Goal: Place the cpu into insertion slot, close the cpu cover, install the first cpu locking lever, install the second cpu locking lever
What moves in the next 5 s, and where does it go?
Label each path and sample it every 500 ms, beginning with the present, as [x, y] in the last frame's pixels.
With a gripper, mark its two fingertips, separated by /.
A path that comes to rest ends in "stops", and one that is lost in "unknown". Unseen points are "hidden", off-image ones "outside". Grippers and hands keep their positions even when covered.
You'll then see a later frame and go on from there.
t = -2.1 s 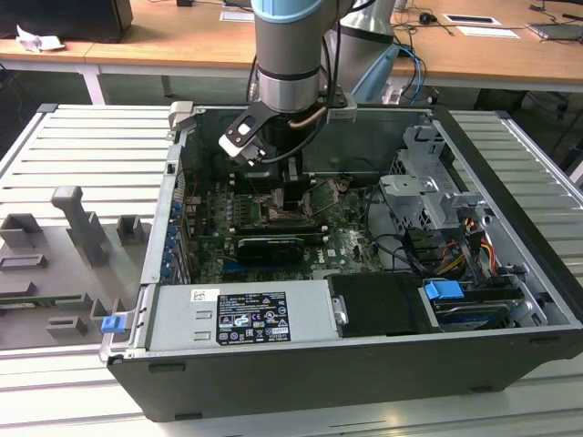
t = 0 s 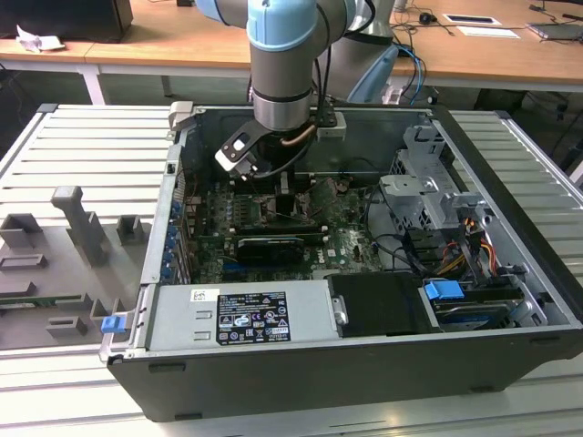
gripper: [283, 223]/[281, 205] [283, 223]/[282, 205] [283, 223]/[282, 205] [283, 223]/[282, 205] [285, 225]/[283, 203] [285, 224]/[283, 203] [285, 223]/[283, 205] [285, 223]/[283, 201] [285, 219]/[283, 199] [285, 214]/[284, 203] [284, 207]/[284, 206]

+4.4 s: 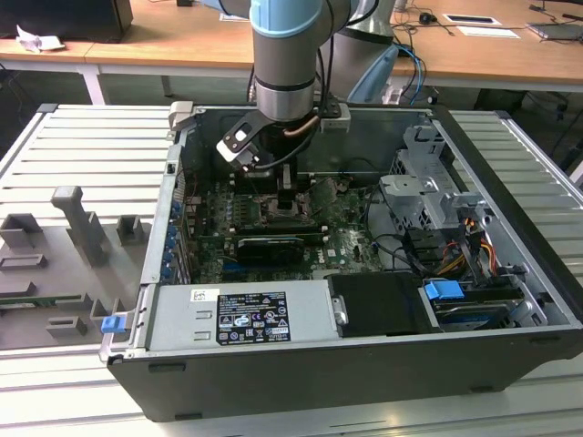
gripper: [285, 214]/[284, 203] [284, 208]/[284, 207] [285, 205]/[285, 204] [287, 203]/[287, 203] [294, 202]/[294, 201] [295, 192]/[295, 192] [302, 183]/[302, 183] [317, 185]/[317, 184] [318, 188]/[318, 188] [325, 189]/[324, 189] [332, 190]/[332, 190]

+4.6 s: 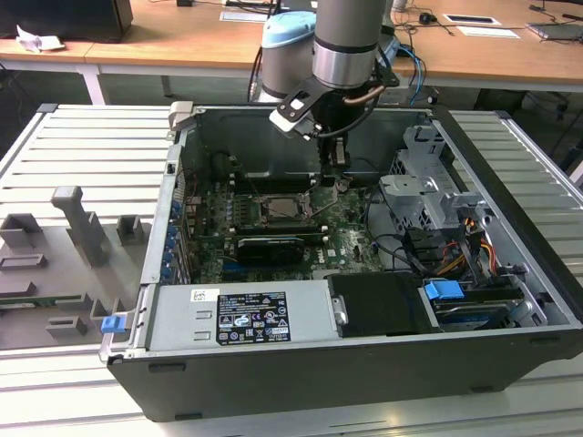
metal CPU cover frame: [322, 198] [322, 198] [322, 198] [322, 198] [322, 198] [320, 197] [317, 195] [309, 198] [301, 201] [293, 205] [284, 208]
gripper: [326, 189]/[326, 189] [333, 190]/[333, 190] [337, 189]/[337, 188] [341, 189]/[341, 189] [346, 190]/[346, 190] [346, 194]/[346, 194] [337, 194]/[337, 194] [323, 195]/[323, 195] [312, 196]/[312, 196] [305, 200]/[305, 200] [298, 204]/[298, 204]

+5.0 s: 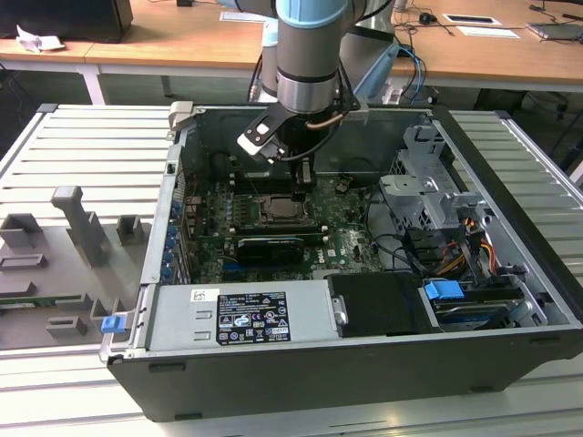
gripper: [298, 204]/[298, 204] [291, 204]/[291, 204] [283, 204]/[283, 204] [281, 204]/[281, 204] [281, 203]/[281, 202] [281, 200]/[281, 200] stops

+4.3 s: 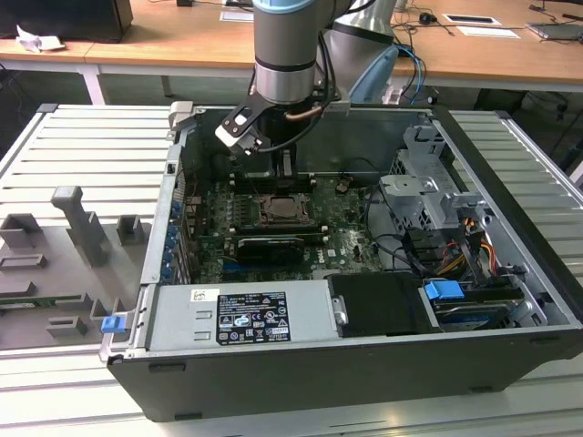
gripper: [281, 199]/[281, 199] [281, 197]/[281, 197] [282, 195]/[282, 195] [282, 192]/[282, 192] [282, 186]/[282, 185] stops

